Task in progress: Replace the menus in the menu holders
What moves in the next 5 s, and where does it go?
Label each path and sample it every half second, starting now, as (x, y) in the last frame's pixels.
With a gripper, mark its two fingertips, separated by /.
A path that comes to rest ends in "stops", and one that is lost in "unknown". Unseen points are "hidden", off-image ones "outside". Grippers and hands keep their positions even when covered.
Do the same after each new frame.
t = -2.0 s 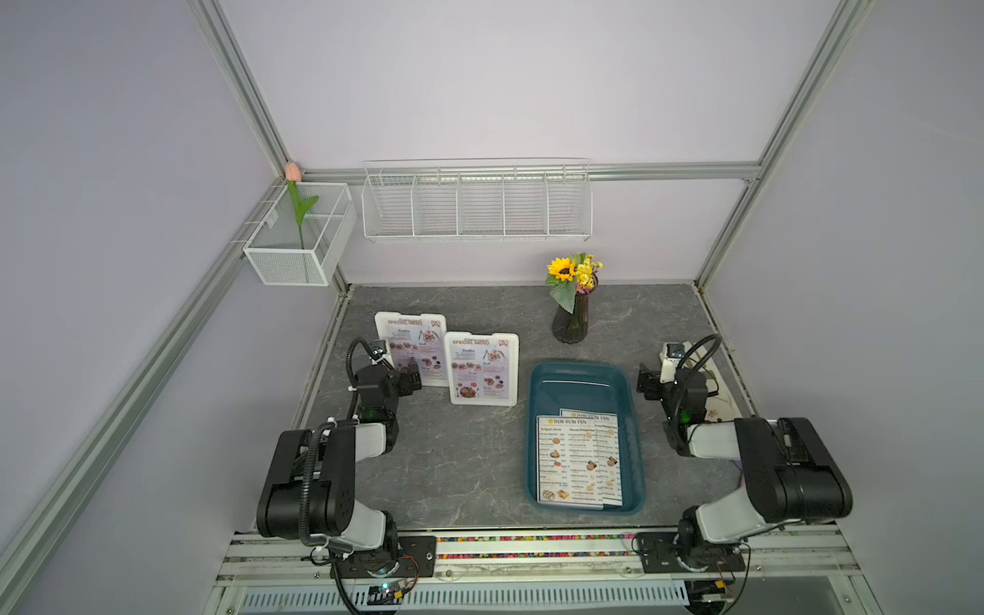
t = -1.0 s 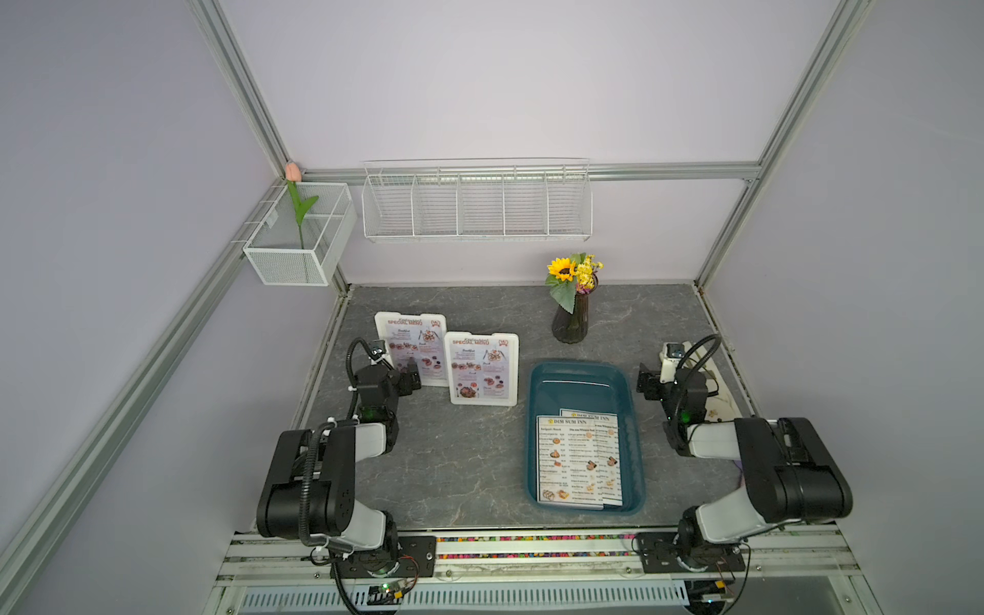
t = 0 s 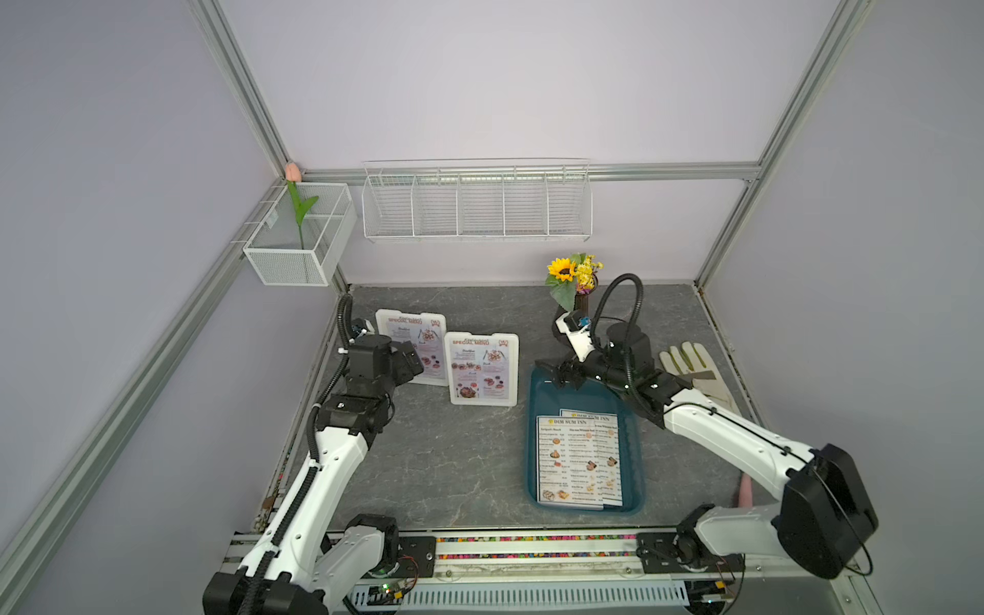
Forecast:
left gripper: (414, 349)/(421, 369) (438, 377)/(447, 395) (448, 366)/(456, 386) (471, 362)/(477, 382) (462, 367)/(465, 387) (452, 374)/(454, 394) stops
right gripper: (538, 363)/(550, 381) (506, 378)/(523, 395) (494, 391)/(514, 409) (499, 401)/(522, 419) (498, 359)/(516, 375) (490, 346)/(507, 364) (487, 344)/(502, 363) stops

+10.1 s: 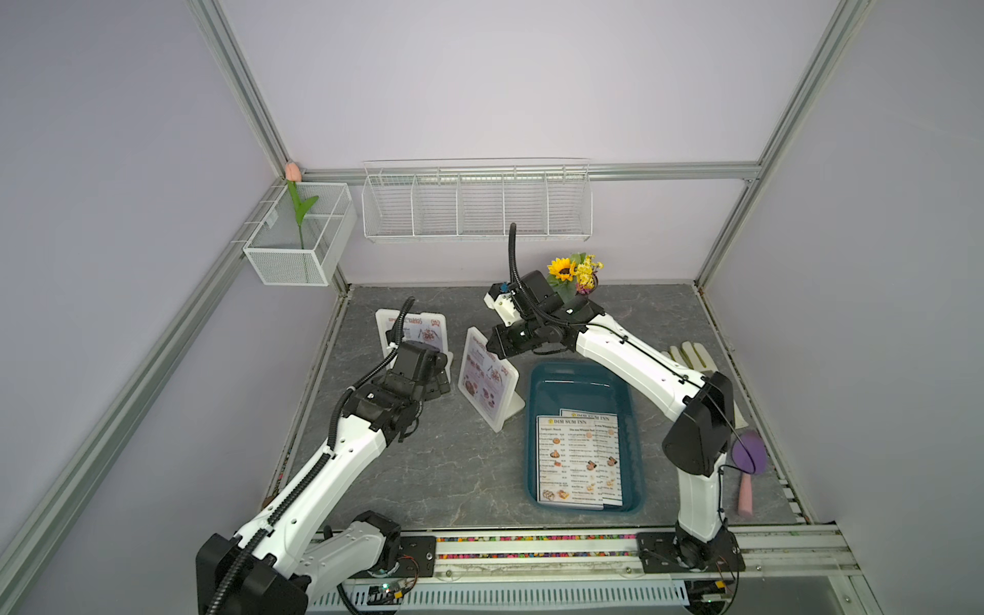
pink special menu sheet: (484, 375) (484, 375) (484, 375) (484, 375) (484, 375) (484, 375) (485, 374) (486, 368) (489, 352) (493, 330) (481, 331)
left gripper: (447, 369)/(449, 389) (447, 369)/(450, 389) (447, 369)/(450, 389) (447, 369)/(450, 389) (447, 369)/(450, 389) (447, 369)/(450, 389) (447, 369)/(450, 389) (446, 367)/(449, 387) (442, 359)/(446, 380) (434, 344)/(440, 367) (409, 325)/(419, 349)
right gripper: (486, 344)/(503, 358) (486, 342)/(503, 356) (485, 341)/(503, 354) (485, 340)/(503, 352) (486, 342)/(503, 354) (490, 345)/(501, 355) (491, 346)/(497, 352) (489, 336)/(495, 342) (488, 320)/(494, 326) (490, 301)/(494, 306) (477, 292)/(481, 301)

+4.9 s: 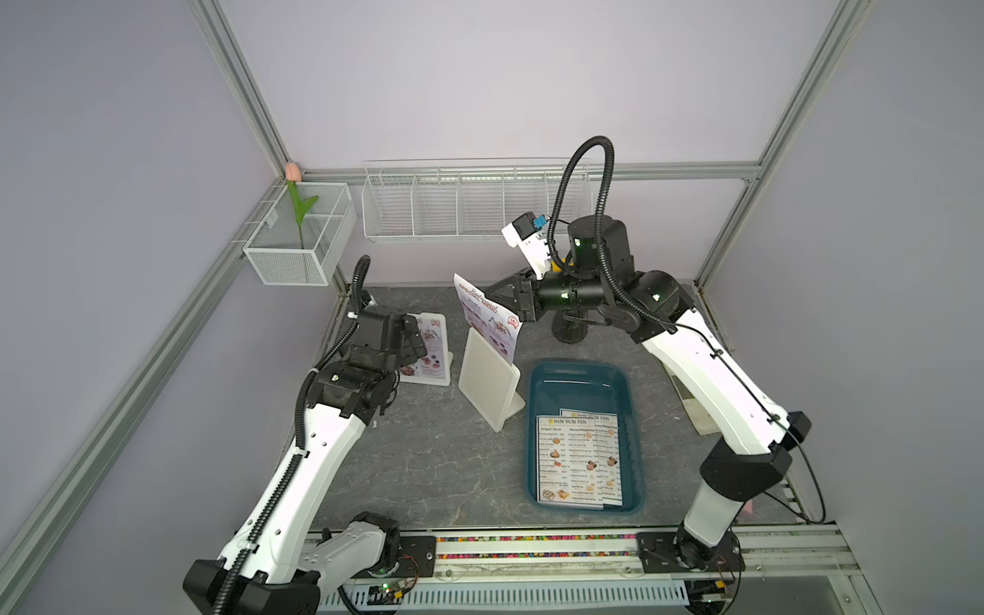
pink special menu sheet: (489, 317) (457, 367) (443, 379) (445, 379) (446, 380) (446, 380) (446, 380) (446, 380) (446, 380) (447, 380) (446, 391)
left gripper: (417, 327)/(426, 352) (399, 335)/(407, 358) (413, 356)/(421, 377) (435, 353)/(443, 370) (452, 347)/(458, 362) (460, 343)/(466, 358) (460, 345)/(467, 360) (451, 351)/(458, 366) (460, 347)/(466, 361) (466, 347)/(470, 358) (455, 371)/(458, 375)
right gripper: (483, 289)/(487, 297) (457, 325)/(470, 335) (452, 365)/(477, 375) (469, 362)/(493, 376) (482, 357)/(506, 373) stops

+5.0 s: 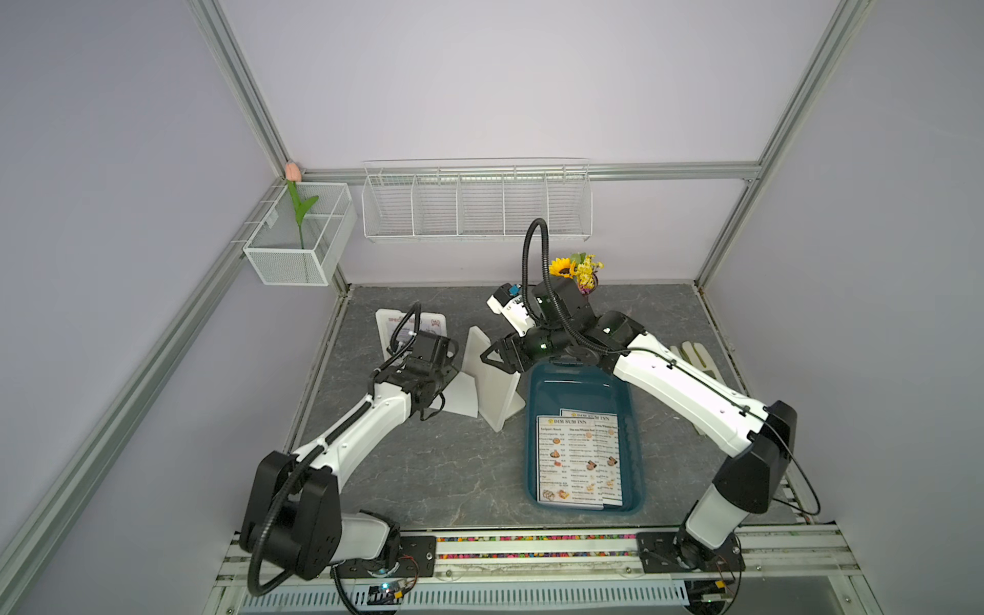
pink special menu sheet: (446, 391) (441, 405) (436, 418) stops
dim sum menu sheet: (578, 460) (578, 460) (578, 460) (578, 460) (578, 460) (578, 460) (574, 459) (564, 456) stops
left gripper: (455, 371)/(458, 375) (440, 392)/(443, 401) (424, 414)/(427, 427) (448, 398)/(452, 413) (492, 419)/(491, 440) (512, 433)/(507, 454) (520, 437)/(515, 458) (527, 438)/(523, 458) (530, 434)/(525, 454) (529, 429)/(525, 451) (532, 424)/(527, 446)
right gripper: (481, 357)/(509, 372) (479, 359)/(506, 373) (477, 361)/(503, 375) (517, 376)/(539, 392) (567, 417)/(578, 432) (571, 437)/(579, 450) (572, 442)/(581, 453) (568, 444)/(581, 451) stops

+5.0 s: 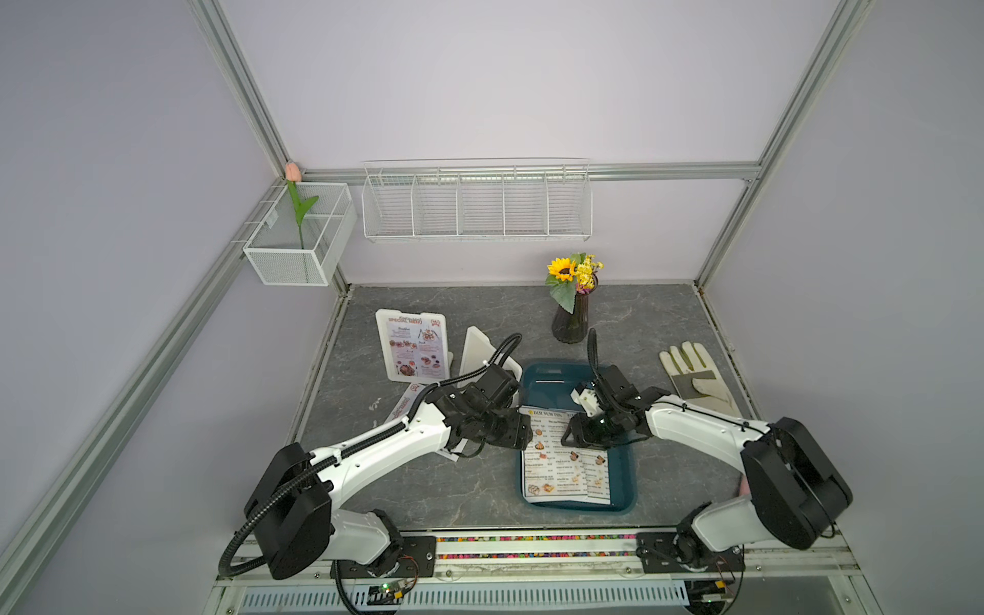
dim sum menu sheet: (557, 454) (553, 457) (553, 457) (553, 457) (553, 457) (552, 457) (552, 457) (556, 405) (560, 354) (571, 346) (583, 338)
left gripper: (532, 424)/(527, 446) (529, 423)/(526, 443) (520, 427)/(518, 446) (521, 427)/(520, 444) (523, 427)/(521, 443) (523, 435)/(521, 441) (527, 434)/(526, 440) (548, 386)/(547, 392) (569, 338)/(567, 344) (566, 328)/(564, 335) (562, 318)/(561, 325)
right gripper: (561, 441)/(580, 447) (558, 441)/(578, 447) (558, 441)/(578, 447) (558, 441)/(578, 447) (558, 441)/(578, 447) (558, 441)/(578, 447) (557, 434)/(578, 440) (573, 394)/(590, 410) (589, 354)/(601, 380) (590, 342)/(610, 369) (591, 329)/(620, 358)

